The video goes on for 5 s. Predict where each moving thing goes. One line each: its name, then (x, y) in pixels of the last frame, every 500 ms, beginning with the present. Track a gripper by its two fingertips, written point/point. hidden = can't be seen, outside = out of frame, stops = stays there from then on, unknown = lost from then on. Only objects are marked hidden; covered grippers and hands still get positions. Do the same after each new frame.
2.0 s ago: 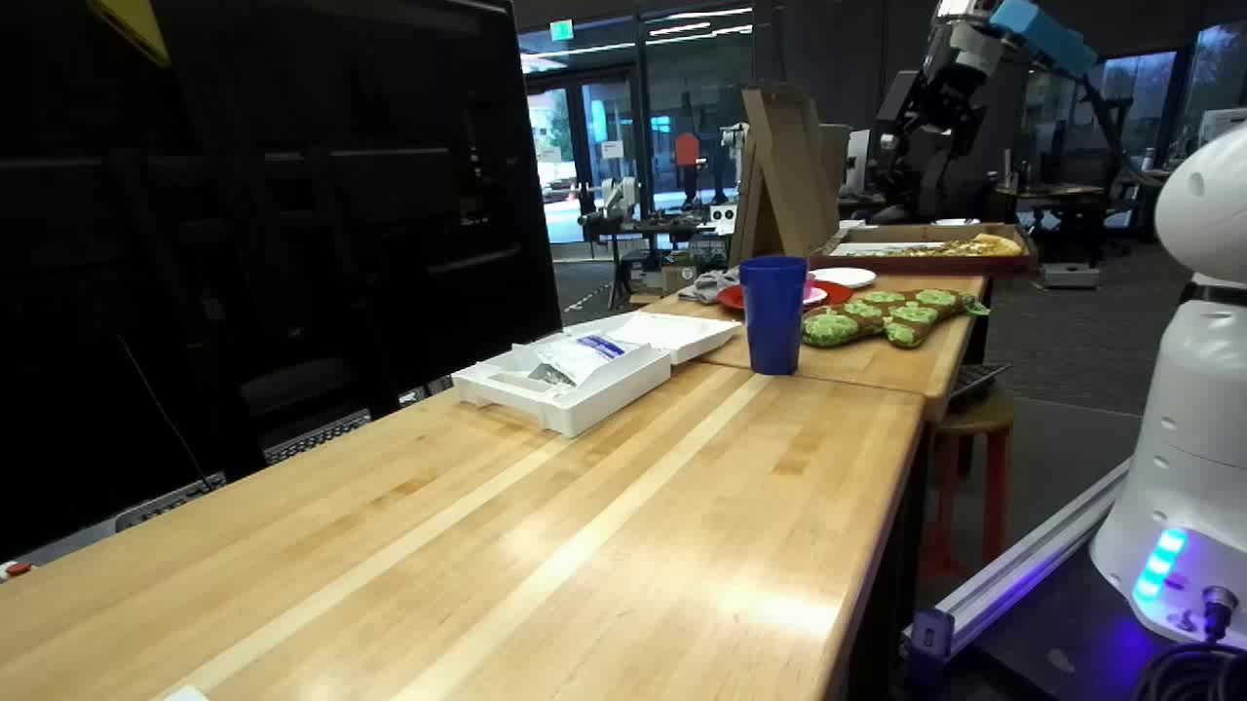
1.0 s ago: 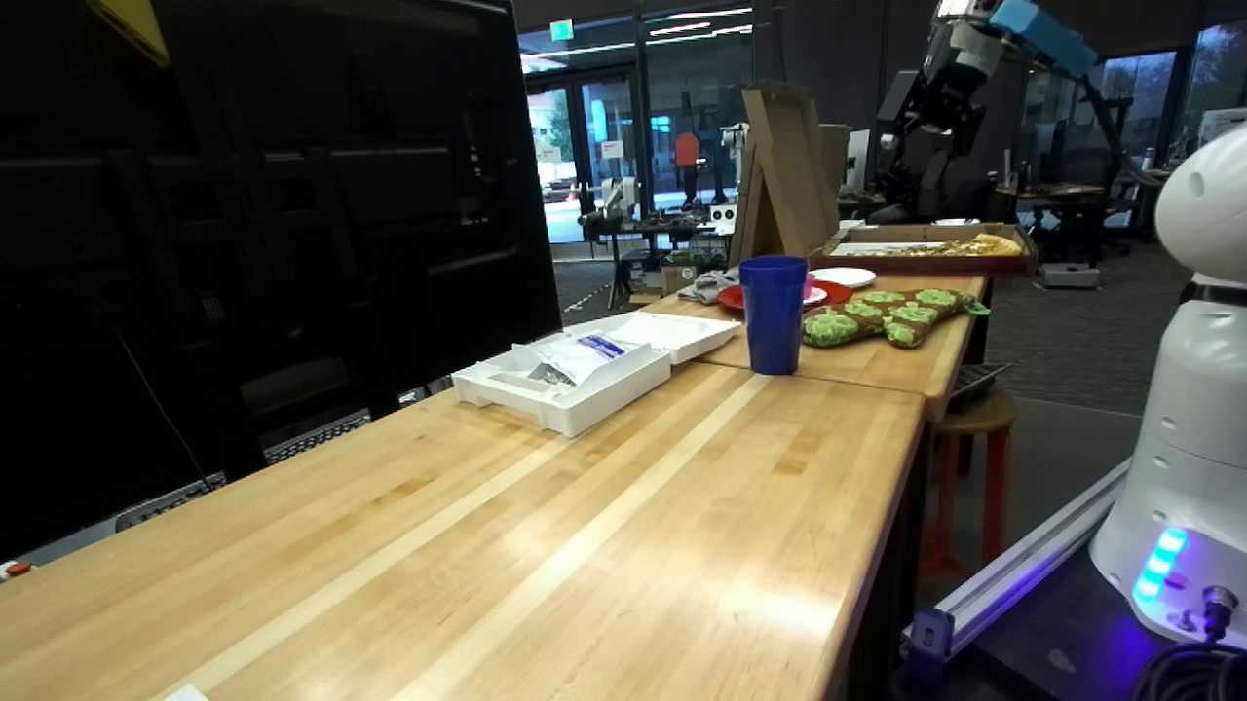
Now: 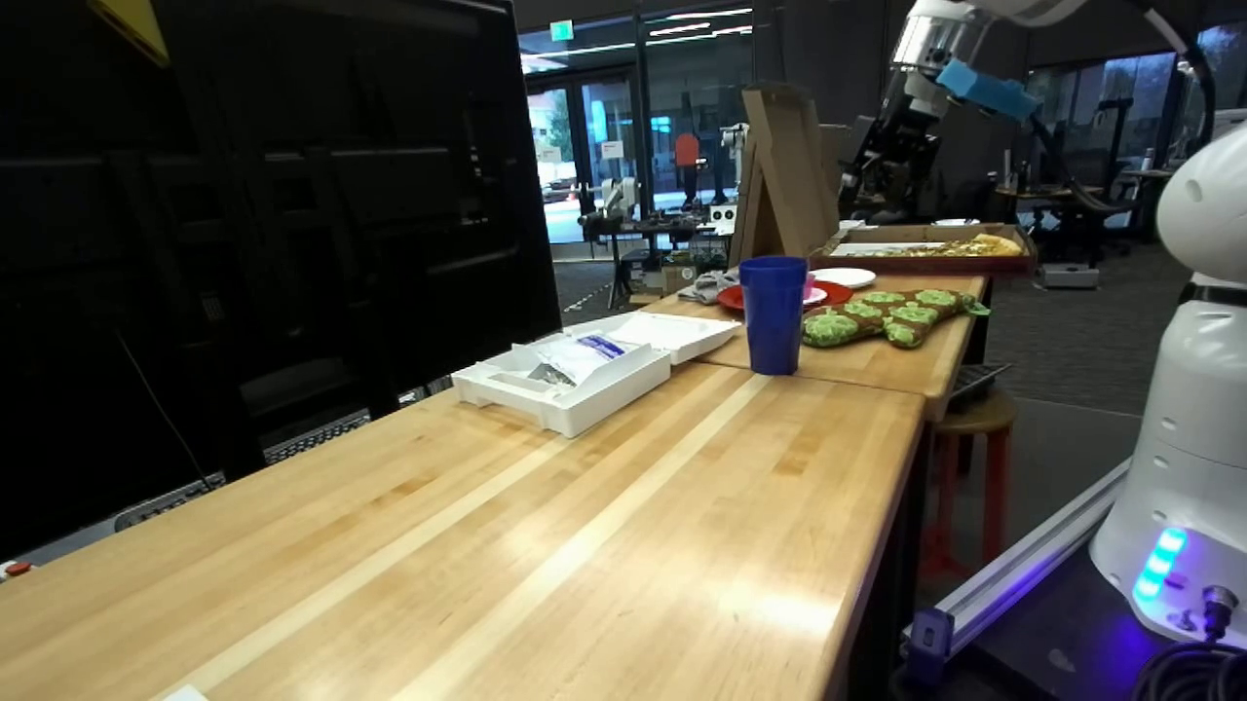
blue plastic cup: (774, 313) (774, 313) (774, 313) (774, 313) (774, 313) (774, 313) (782, 309) (784, 286) (772, 249) (759, 235) (740, 236)
gripper: (885, 215)/(845, 209) (860, 226)/(818, 225) (833, 233)/(791, 236) (821, 256)/(780, 263) (818, 272)/(784, 279) (805, 283)/(794, 285) (803, 278)/(800, 279) (807, 257)/(804, 258) (798, 213)/(794, 213) (782, 209)/(780, 209) (762, 210)/(759, 210)

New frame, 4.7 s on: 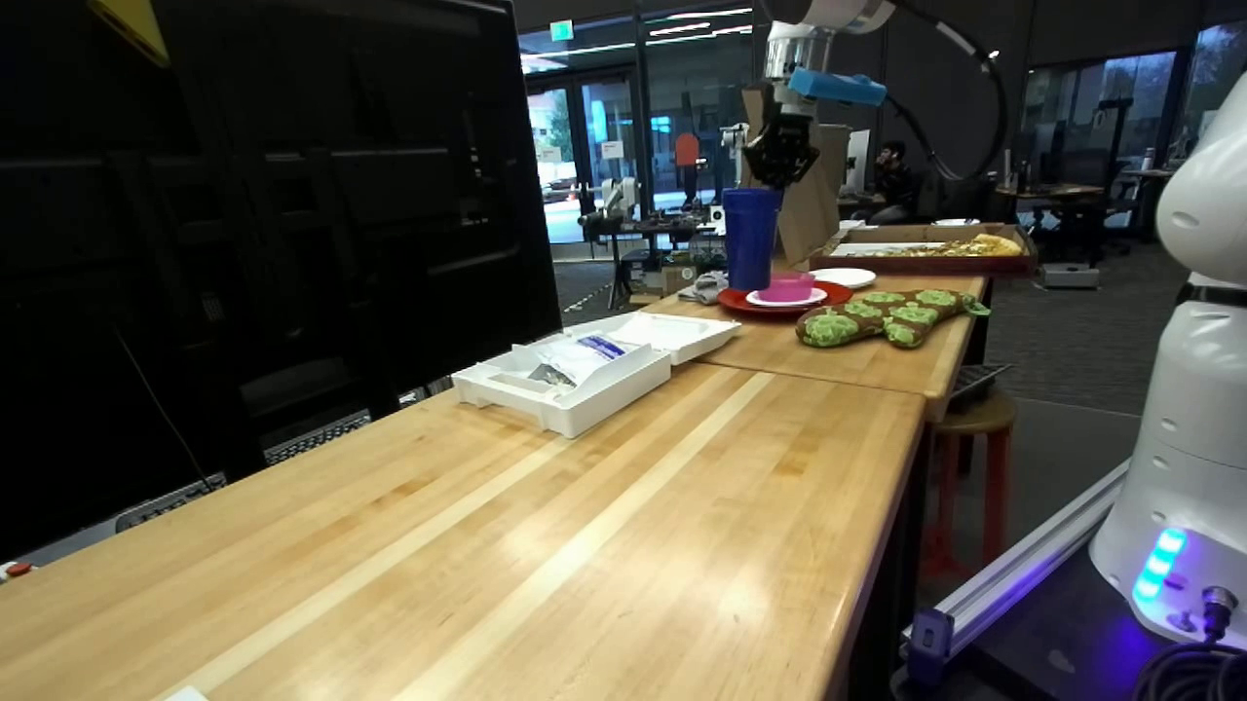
blue plastic cup: (750, 238) (732, 234) (716, 232) (701, 231) (692, 234) (689, 241) (686, 248) (687, 251) (688, 253) (693, 237) (685, 260)
gripper: (774, 213)/(771, 213) (754, 210)/(751, 210) (734, 213)/(731, 213) (720, 206)/(717, 206) (713, 210)/(711, 210) (709, 220)/(706, 220) (708, 225)/(705, 226) (707, 242)/(704, 242) (708, 234)/(705, 234) (715, 214)/(712, 214) (706, 236)/(703, 236)

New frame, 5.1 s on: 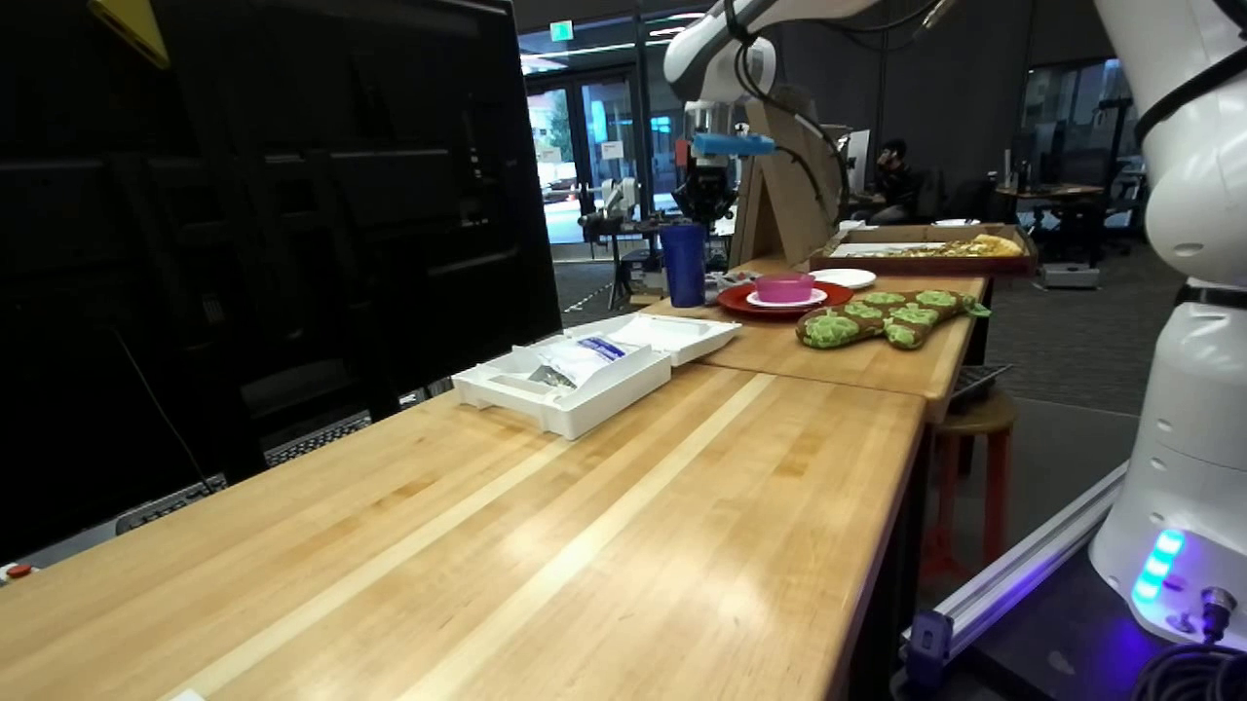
gripper: (705, 241)/(702, 241) (707, 253)/(705, 253) (723, 248)/(707, 248) (742, 232)/(705, 232) (781, 205)/(737, 203) (836, 224)/(789, 221) (839, 224)/(793, 222) (814, 243)/(767, 231) (804, 253)/(759, 238) (819, 258)/(774, 245) (831, 263)/(786, 253)

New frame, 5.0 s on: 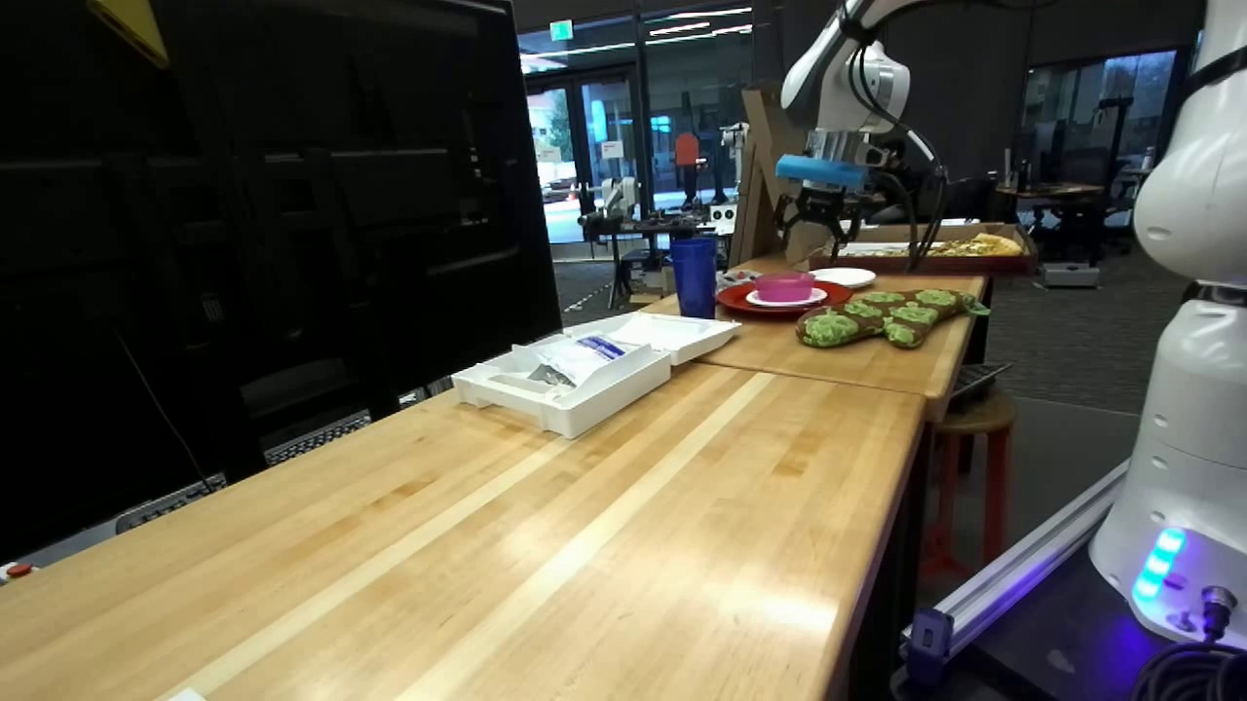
pink plastic bowl: (783, 286) (783, 286) (783, 286) (783, 287) (783, 289) (789, 285) (800, 277) (810, 269) (822, 274) (833, 279) (841, 288)
gripper: (831, 263)/(786, 253) (829, 273)/(783, 264) (832, 287)/(787, 279) (828, 299)/(796, 292) (814, 298)/(809, 297) (811, 296)/(809, 295) (822, 283)/(820, 283) (842, 275)/(841, 274) (872, 288)/(870, 287) (880, 292)/(878, 292) (871, 286)/(870, 286)

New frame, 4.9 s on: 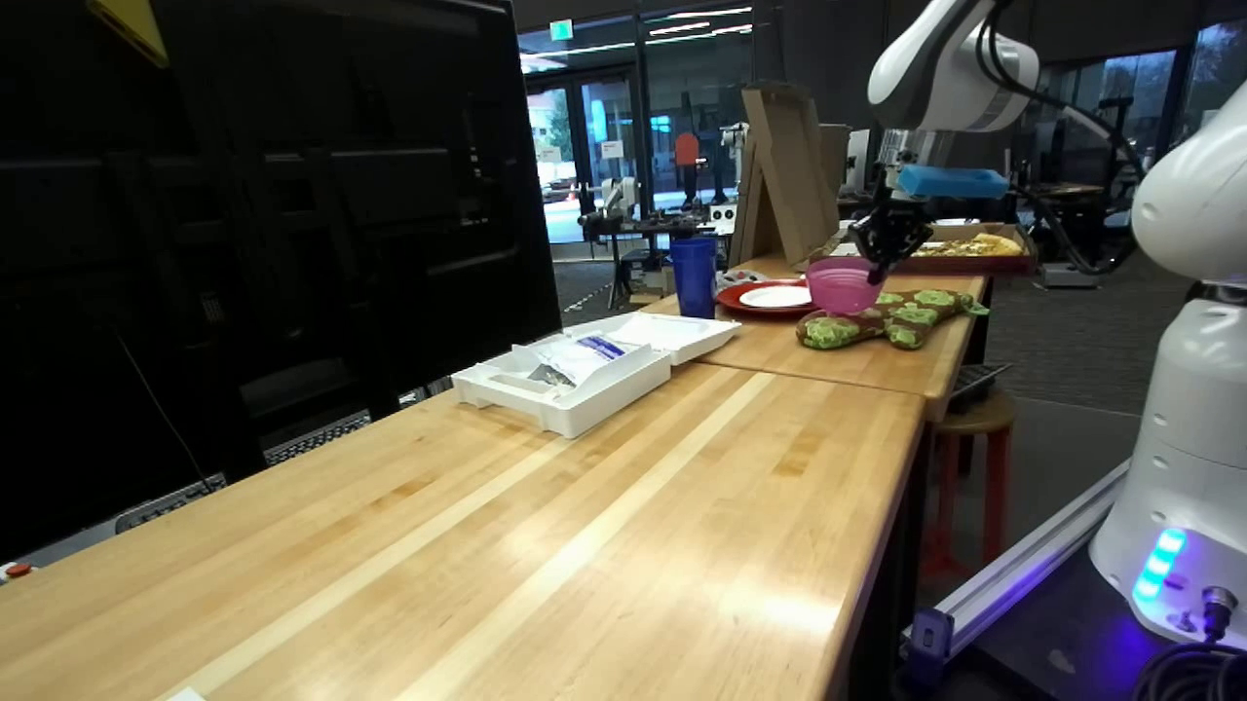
pink plastic bowl: (844, 284) (827, 312) (810, 339) (803, 352) stops
gripper: (875, 287)/(873, 287) (840, 295)/(838, 295) (826, 330)/(825, 331) (825, 347)/(823, 347) (843, 347)/(824, 355) (859, 321)/(824, 333) (870, 274)/(830, 274) (868, 248)/(820, 240) (836, 257)/(788, 245) (820, 264)/(774, 252) (823, 268)/(778, 257)

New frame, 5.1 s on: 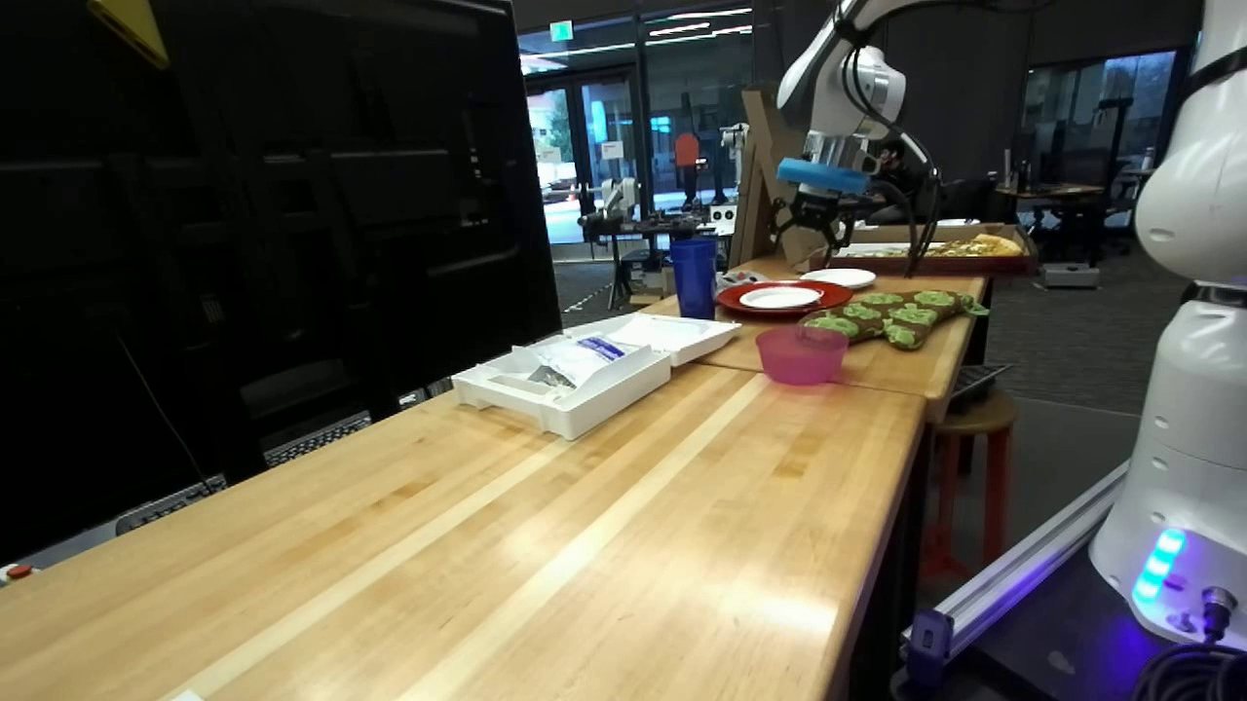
small white plate: (779, 296) (779, 296) (779, 296) (779, 296) (779, 296) (778, 296) (777, 296) (774, 295) (768, 289) (775, 277) (783, 264)
gripper: (822, 269)/(777, 257) (823, 286)/(779, 272) (814, 293)/(777, 269) (825, 300)/(792, 273) (821, 297)/(790, 269) (820, 296)/(789, 267) (813, 303)/(783, 275) (809, 303)/(783, 277) (800, 297)/(790, 287) (794, 286)/(793, 285) (798, 275)/(797, 274)

